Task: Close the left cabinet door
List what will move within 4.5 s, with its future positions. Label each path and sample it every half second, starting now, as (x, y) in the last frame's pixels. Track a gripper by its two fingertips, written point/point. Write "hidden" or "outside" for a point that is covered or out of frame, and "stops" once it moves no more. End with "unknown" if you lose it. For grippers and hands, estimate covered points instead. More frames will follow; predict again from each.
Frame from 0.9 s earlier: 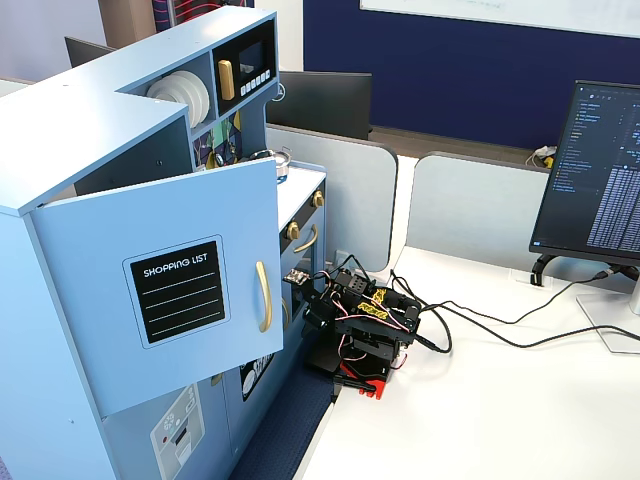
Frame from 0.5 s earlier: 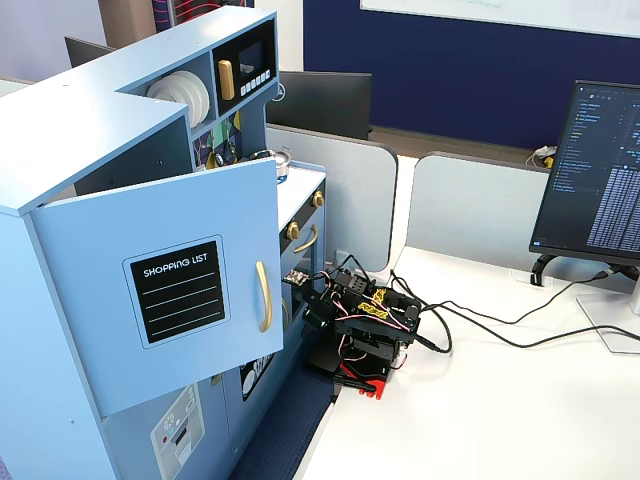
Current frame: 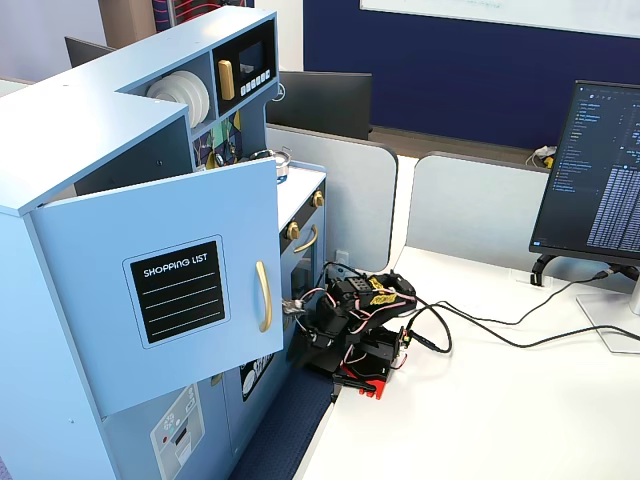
light blue cabinet door with shopping list: (174, 284) (174, 284) (174, 284) (174, 284) (170, 280) (159, 272) (140, 264) (132, 261) stops
black robot gripper: (287, 360)/(297, 367) (302, 376)/(316, 381) (295, 382)/(310, 387) (288, 387)/(303, 394) (254, 373)/(269, 381) (221, 346)/(232, 356) (195, 317)/(200, 329) (194, 307)/(198, 319) (236, 313)/(241, 322) (285, 325)/(289, 332)

